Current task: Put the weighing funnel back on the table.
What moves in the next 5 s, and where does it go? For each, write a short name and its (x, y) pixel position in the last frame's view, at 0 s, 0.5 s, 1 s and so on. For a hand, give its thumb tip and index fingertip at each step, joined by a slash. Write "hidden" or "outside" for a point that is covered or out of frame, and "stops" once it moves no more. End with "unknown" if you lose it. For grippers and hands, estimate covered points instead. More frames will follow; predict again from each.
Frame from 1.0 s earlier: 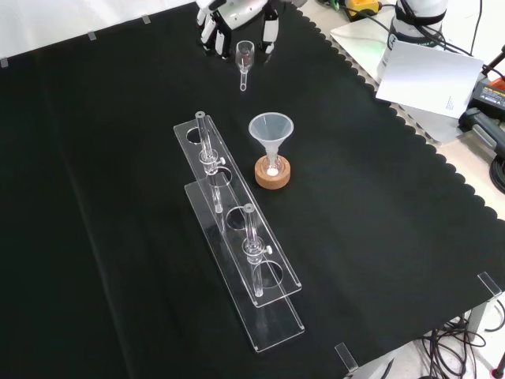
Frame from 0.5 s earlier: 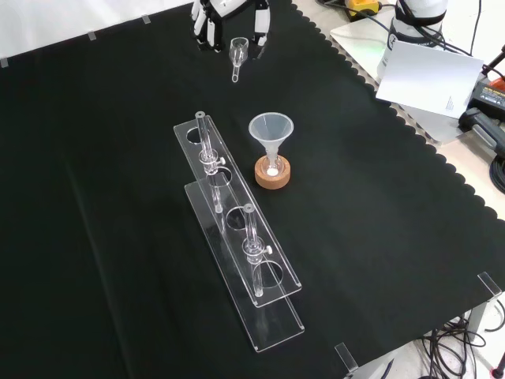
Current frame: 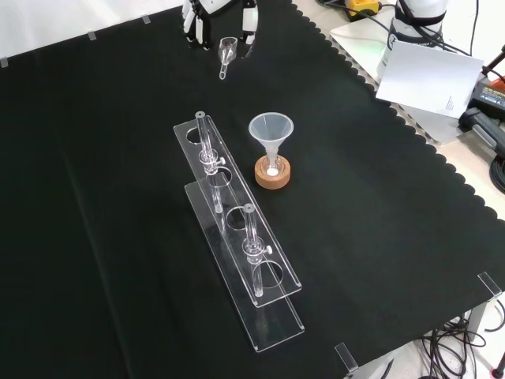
glass weighing funnel: (226, 54) (212, 65) (200, 84) (190, 99) (188, 108) (188, 115) (188, 122) (188, 126) (184, 129) stops
five-fingered robot hand: (245, 57)/(208, 49) (230, 67)/(194, 60) (217, 86)/(181, 79) (206, 103)/(172, 96) (203, 111)/(171, 105) (203, 117)/(171, 112) (203, 123)/(172, 118) (204, 127)/(173, 124) (203, 126)/(162, 124) (204, 122)/(145, 120) (202, 109)/(141, 101)

